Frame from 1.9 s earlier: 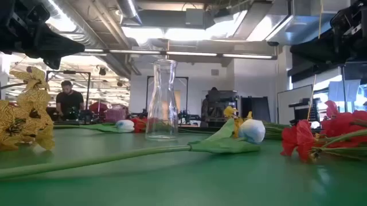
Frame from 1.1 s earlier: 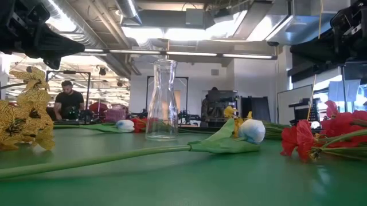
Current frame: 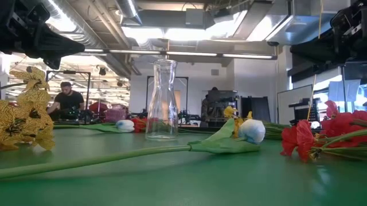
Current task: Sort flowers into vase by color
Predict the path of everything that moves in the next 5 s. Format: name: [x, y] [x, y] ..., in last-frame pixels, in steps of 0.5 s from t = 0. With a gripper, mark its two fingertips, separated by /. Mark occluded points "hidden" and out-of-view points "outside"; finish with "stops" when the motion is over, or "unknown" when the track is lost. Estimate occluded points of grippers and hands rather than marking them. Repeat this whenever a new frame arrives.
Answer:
yellow flower bunch: [252, 124] [252, 124] [252, 124] [252, 124] [252, 124] [252, 124] [252, 124] [252, 124] [252, 124] [252, 124] [239, 88]
robot's right gripper: [291, 51]/[290, 52] [291, 51]/[290, 52] [291, 51]/[290, 52] [291, 51]/[290, 52] [291, 51]/[290, 52] [291, 51]/[290, 51] [291, 37]/[291, 37] [301, 76]/[300, 77] [314, 123]/[311, 123] [313, 139]/[311, 136] [281, 113]/[281, 113]

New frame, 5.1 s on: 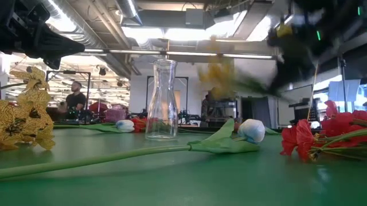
yellow flower bunch: [236, 78] hidden hidden hidden [162, 12] [158, 39] stops
red flower bunch: [334, 134] [334, 134] [334, 134] [334, 134] [334, 134] [334, 134] [334, 134] [334, 134] [320, 96] [307, 57] [294, 18]
robot's right gripper: [261, 86]/[261, 87] outside outside [164, 11]/[165, 14] [160, 25]/[164, 32] [196, 12]/[198, 27] [305, 1]/[288, 31] outside outside outside [358, 11]/[358, 11]

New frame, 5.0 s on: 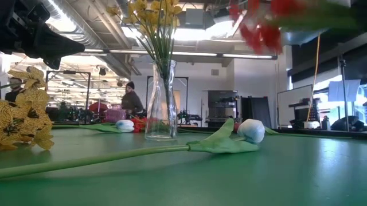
robot's left gripper: [84, 48]/[84, 48] [84, 48]/[84, 48] [83, 10]/[83, 10] outside outside outside outside outside outside outside outside
robot's right gripper: [358, 11]/[358, 11] outside outside outside outside outside outside outside outside outside outside

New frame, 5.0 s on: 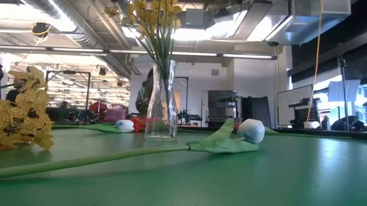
red flower bunch: hidden [116, 23] [123, 38] [125, 53] [123, 54] [122, 40] [119, 35] [115, 37] [114, 43] [114, 57] [105, 66]
robot's left gripper: outside [126, 40]/[127, 40] [128, 69]/[128, 69] [127, 84]/[127, 84] [126, 81]/[126, 81] [131, 75]/[131, 75] [119, 71]/[119, 71] [119, 74]/[119, 74] [121, 79]/[121, 79] [121, 87]/[122, 87] [116, 93]/[123, 91]
robot's right gripper: outside [221, 12]/[221, 21] [224, 33]/[225, 41] [224, 35]/[225, 42] [225, 40]/[225, 45] [224, 44]/[225, 49] [219, 55]/[221, 58] stops

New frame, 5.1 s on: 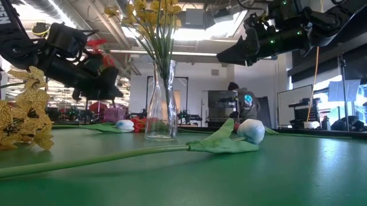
red flower bunch: [158, 126] [158, 126] [158, 126] [158, 126] [158, 126] [158, 126] [158, 126] [160, 109] [166, 70] hidden hidden
robot's left gripper: [115, 97]/[122, 95] [110, 95]/[118, 93] [95, 94]/[104, 93] [102, 82]/[109, 77] [99, 47]/[101, 38] [93, 46]/[96, 37] [93, 55]/[97, 45] [94, 53]/[98, 42] [99, 35]/[104, 24] outside outside
robot's right gripper: [218, 56]/[219, 60] [218, 57]/[219, 60] [218, 58]/[220, 61] [216, 73]/[219, 75] [205, 87]/[208, 88] [186, 112]/[189, 111] [194, 135]/[196, 134] [198, 117]/[198, 117] [206, 41]/[206, 41] outside outside

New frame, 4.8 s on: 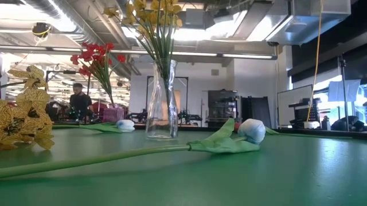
red flower bunch: [100, 70] [100, 70] [100, 70] [100, 70] [100, 70] [112, 72] [116, 72] [118, 72] [120, 73] [116, 73] [112, 73]
red flower bunch: hidden hidden hidden hidden [108, 9] [117, 27] [120, 36] [122, 42] [123, 47] [125, 54] [126, 59]
pink glass vase: [114, 116] [114, 116] [114, 116] [114, 116] [114, 116] [121, 117] [124, 117] [125, 117] [125, 117] [123, 117] [120, 117]
robot's left gripper: outside outside outside outside [113, 27]/[113, 27] [121, 63]/[121, 63] [123, 57]/[123, 57] [130, 43]/[130, 43] [133, 69]/[133, 69] [128, 75]/[129, 75] [120, 83]/[128, 84]
robot's right gripper: outside outside outside outside [223, 28]/[225, 34] [224, 43]/[225, 50] [225, 45]/[226, 52] stops

